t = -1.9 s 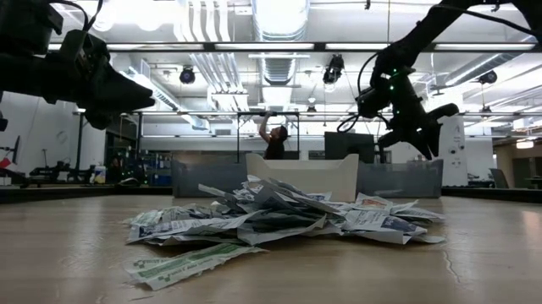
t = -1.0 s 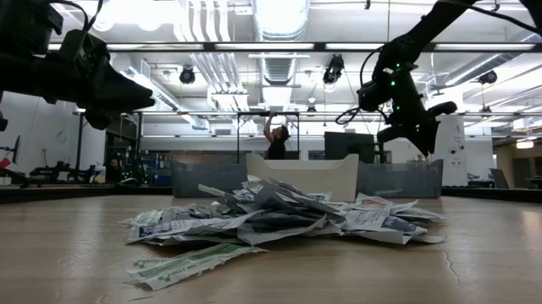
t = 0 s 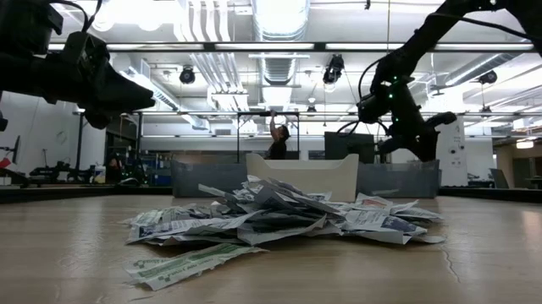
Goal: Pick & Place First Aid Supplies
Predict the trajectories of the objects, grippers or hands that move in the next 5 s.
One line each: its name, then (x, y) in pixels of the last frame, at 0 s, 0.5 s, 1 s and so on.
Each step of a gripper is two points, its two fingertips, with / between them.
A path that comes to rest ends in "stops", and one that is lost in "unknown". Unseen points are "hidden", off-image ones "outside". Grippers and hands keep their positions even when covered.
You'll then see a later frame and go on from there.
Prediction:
robot's right gripper: (428, 167)/(432, 165) (420, 168)/(423, 166) (414, 125)/(418, 125) (395, 60)/(398, 62) (376, 33)/(377, 36) (367, 101)/(366, 102) (340, 150)/(340, 151) (333, 158)/(334, 161) (332, 175)/(335, 178) (339, 187)/(343, 188) (337, 191)/(340, 192)

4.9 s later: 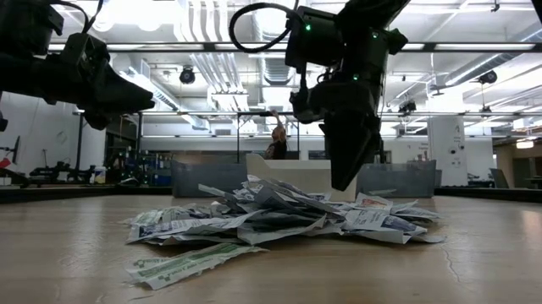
white wrapped bandage: (349, 208) (349, 208) (349, 208) (349, 208) (349, 195) (341, 141) (327, 92) (338, 98) (355, 114) (371, 131) (371, 145)
robot's right gripper: (335, 189)/(339, 191) (340, 200)/(344, 201) (338, 205)/(341, 206) (338, 219)/(340, 217) (345, 206)/(345, 206) (334, 131)/(334, 131) (330, 85)/(330, 85) (358, 104)/(358, 104) (384, 126)/(384, 126) (377, 127)/(377, 127) (371, 141)/(371, 141)

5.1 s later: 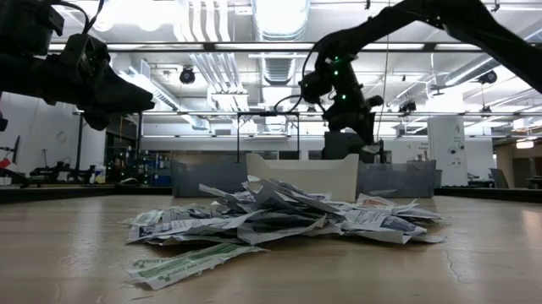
white wrapped bandage: (371, 149) (376, 160) (379, 170) (378, 174) hidden hidden hidden hidden hidden hidden hidden
robot's left gripper: (152, 111)/(151, 105) (152, 111)/(151, 105) (152, 111)/(151, 105) (152, 111)/(151, 105) (152, 111)/(151, 105) (153, 106)/(153, 98) (158, 60)/(156, 47) (166, 44)/(165, 30) (145, 91)/(150, 78) (147, 173)/(146, 169) (156, 189)/(155, 188)
robot's right gripper: (370, 145)/(371, 145) (387, 159)/(387, 159) (381, 169)/(381, 169) (377, 171)/(379, 170) (352, 124)/(355, 124) (349, 76)/(351, 78) (387, 71)/(388, 73) (409, 49)/(409, 52) (416, 43)/(416, 46) (417, 45)/(416, 47) (419, 54)/(418, 56)

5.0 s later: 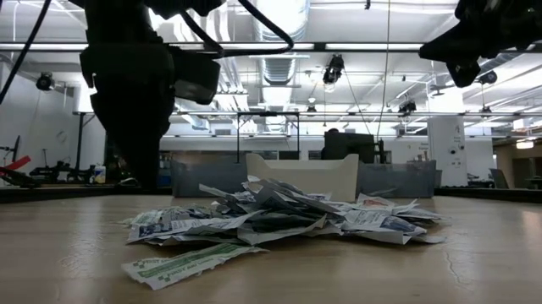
green-printed wrapped bandage: (150, 217) (151, 218) (152, 219) (152, 219) (173, 194) (225, 132) (276, 70) (316, 34) (334, 38) (334, 48) (333, 53)
robot's left gripper: (156, 189)/(155, 188) (156, 201)/(156, 201) (153, 217)/(153, 219) (154, 214)/(155, 216) (155, 214)/(155, 214) (163, 182)/(163, 181) (239, 81)/(239, 81) outside (322, 32)/(322, 32) (322, 37)/(322, 37) (323, 39)/(323, 39)
robot's right gripper: (419, 54)/(418, 56) (421, 58)/(420, 60) (421, 61)/(421, 63) (421, 61)/(421, 63) (421, 61)/(421, 63) (421, 61)/(421, 63) (421, 65)/(420, 67) (395, 62)/(395, 64) (375, 37)/(372, 49) (344, 46)/(340, 57) (325, 48)/(322, 58)

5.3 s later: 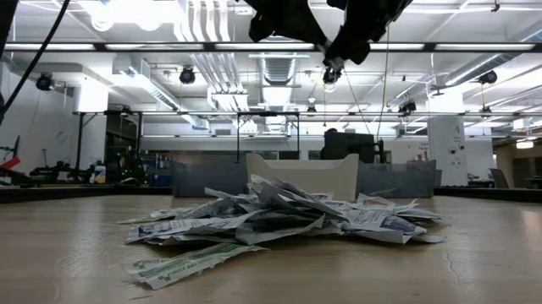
green-printed wrapped bandage: (333, 57) (333, 55) (350, 81) (363, 124) (375, 170) (377, 175) hidden hidden hidden hidden hidden
robot's left gripper: (322, 39)/(322, 39) (321, 40)/(322, 39) (276, 45)/(283, 47) (253, 97)/(260, 96) (243, 121)/(250, 121) (227, 114)/(233, 111) (198, 122)/(204, 117) (189, 131)/(194, 123) (151, 170)/(157, 159) (131, 183)/(139, 176) (127, 223)/(137, 222)
robot's right gripper: (325, 58)/(324, 63) (326, 57)/(326, 57) (346, 89)/(346, 89) (370, 129)/(370, 129) (376, 170)/(376, 170) (377, 171)/(377, 171) (372, 170)/(376, 169) (366, 142)/(371, 143) (361, 85)/(365, 88) (385, 77)/(388, 80) (389, 80)/(391, 83)

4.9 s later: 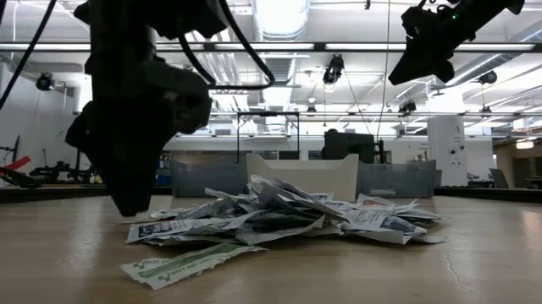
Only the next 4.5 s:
green-printed wrapped bandage: (145, 220) (143, 220) (138, 215) (184, 156) (266, 84) (288, 78) (285, 84) (296, 74) stops
robot's left gripper: (131, 214)/(141, 212) (114, 234)/(123, 235) (115, 235)/(115, 235) (164, 152)/(164, 152) (260, 80)/(260, 80) (282, 82)/(282, 82) (278, 85)/(278, 85) (288, 77)/(288, 77) (289, 68)/(289, 68) (289, 68)/(289, 68)
robot's right gripper: (389, 81)/(391, 83) (388, 80)/(391, 84) (389, 81)/(391, 83) (388, 80)/(391, 84) (385, 81)/(387, 84) (364, 67)/(363, 72) (333, 63)/(330, 73) (303, 62)/(302, 73) (296, 74)/(297, 83) (296, 77)/(297, 82)

